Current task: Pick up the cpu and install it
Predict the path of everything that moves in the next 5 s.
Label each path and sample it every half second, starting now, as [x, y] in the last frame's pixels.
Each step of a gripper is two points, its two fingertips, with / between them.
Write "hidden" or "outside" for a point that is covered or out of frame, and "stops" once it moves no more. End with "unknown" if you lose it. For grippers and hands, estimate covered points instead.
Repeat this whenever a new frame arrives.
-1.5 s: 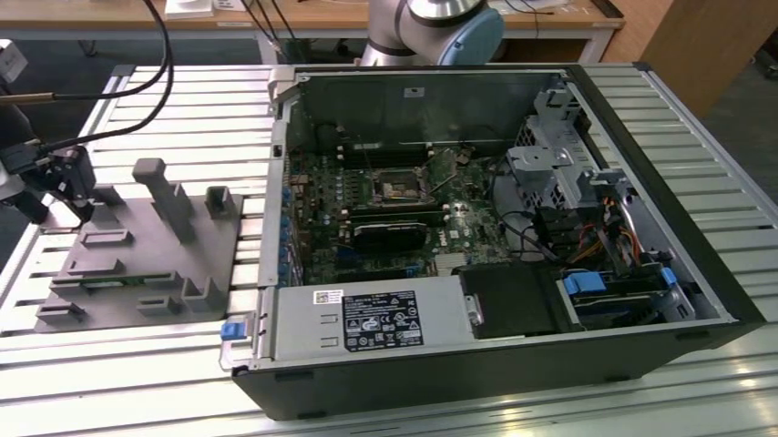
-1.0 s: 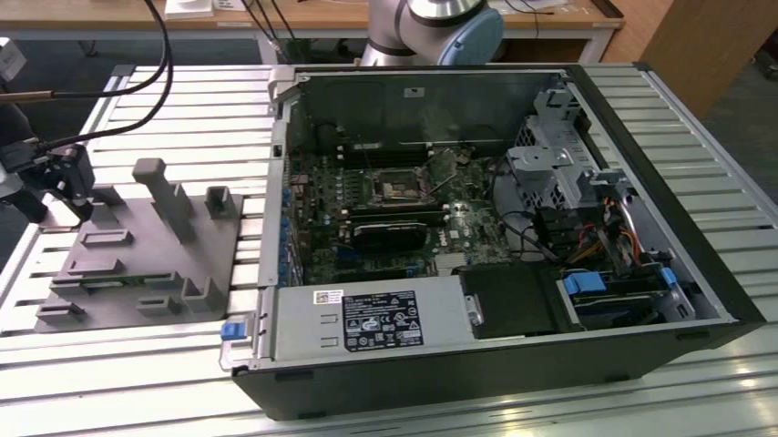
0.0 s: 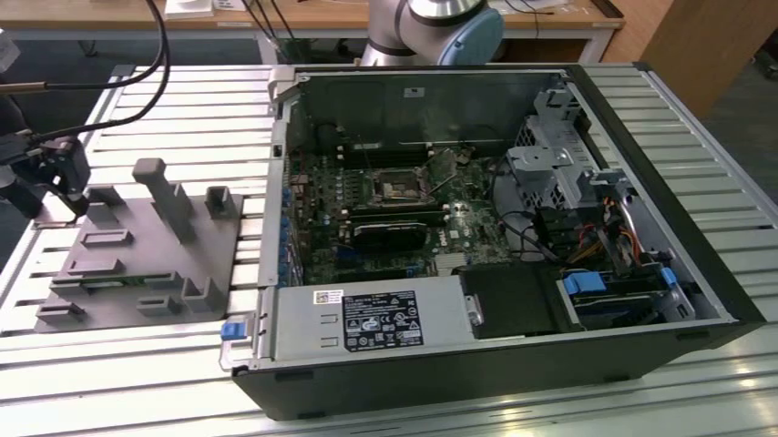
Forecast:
silver square CPU: [55, 210] [52, 208] [50, 206] [47, 204] [45, 202] [43, 199] [41, 198] [40, 196] [38, 195] [36, 193] [33, 191]
gripper: [85, 224]/[45, 226] [83, 221]/[43, 224] [82, 219]/[41, 222] [80, 217]/[39, 220] [78, 215]/[36, 217] [76, 213]/[34, 215] [74, 211]/[33, 214] [73, 210]/[31, 212] [71, 208]/[29, 211] [69, 206]/[27, 208] [67, 204]/[24, 206]

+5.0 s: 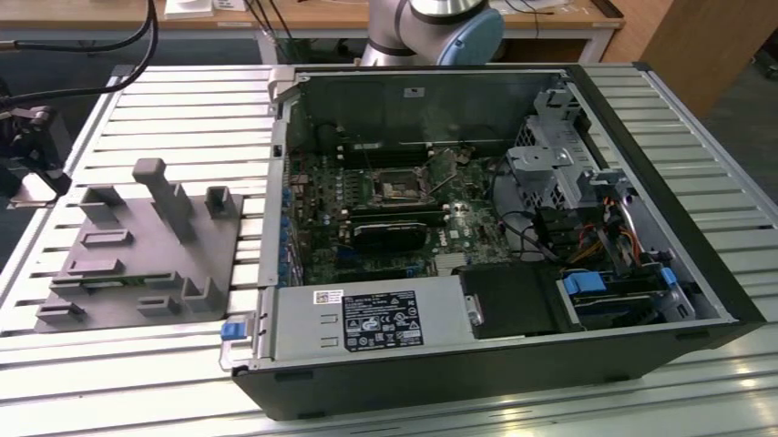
silver square CPU: [33, 191] [28, 186] [21, 178] [11, 168] [5, 159] [1, 150] [0, 142] hidden hidden hidden [0, 108]
gripper: [67, 204]/[24, 206] [65, 201]/[21, 203] [59, 195]/[15, 197] [48, 183]/[3, 185] [41, 174]/outside [32, 165]/outside [23, 153]/outside [11, 140]/outside [0, 127]/outside [14, 125]/outside [27, 125]/outside

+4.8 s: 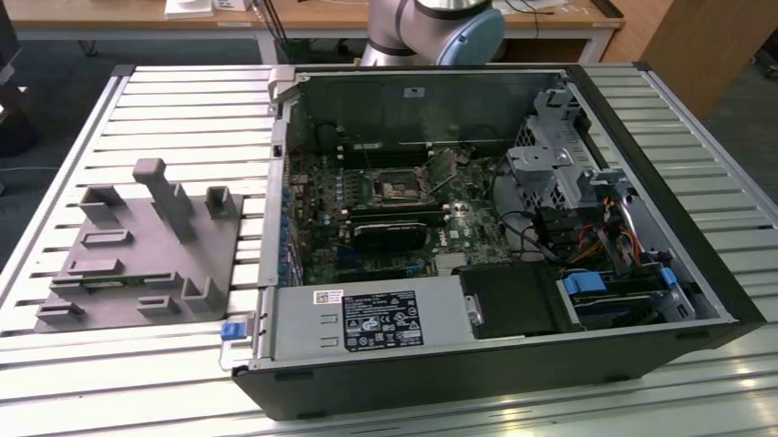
silver square CPU: [0, 109] [1, 106] [5, 104] [15, 104] [23, 104] [28, 104] [32, 104] [35, 104] [39, 104] [42, 104] [46, 104]
gripper: [23, 125]/outside [33, 124]/outside [43, 124]/outside [57, 123]/[5, 125] [63, 123]/[11, 125] [68, 123]/[16, 125] [71, 123]/[20, 125] [75, 123]/[23, 125] [77, 123]/[26, 125] [82, 123]/[31, 124] [86, 123]/[35, 124]

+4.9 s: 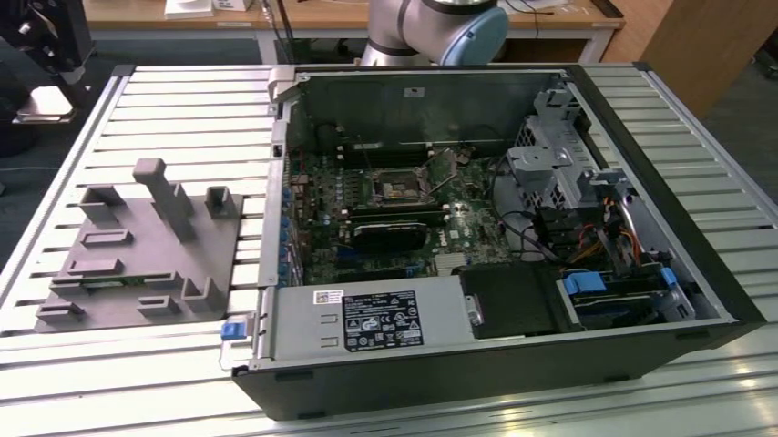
silver square CPU: [45, 104] [51, 104] [54, 104] [59, 104] [65, 104] [72, 104] [82, 104] [92, 104] [101, 103] [106, 103] [112, 103]
gripper: [85, 123]/[34, 124] [90, 122]/[39, 124] [94, 122]/[43, 124] [98, 122]/[48, 124] [104, 122]/[53, 124] [113, 122]/[63, 124] [121, 121]/[71, 123] [128, 121]/[79, 123] [137, 121]/[87, 123] [144, 121]/[94, 122] [150, 120]/[101, 122]

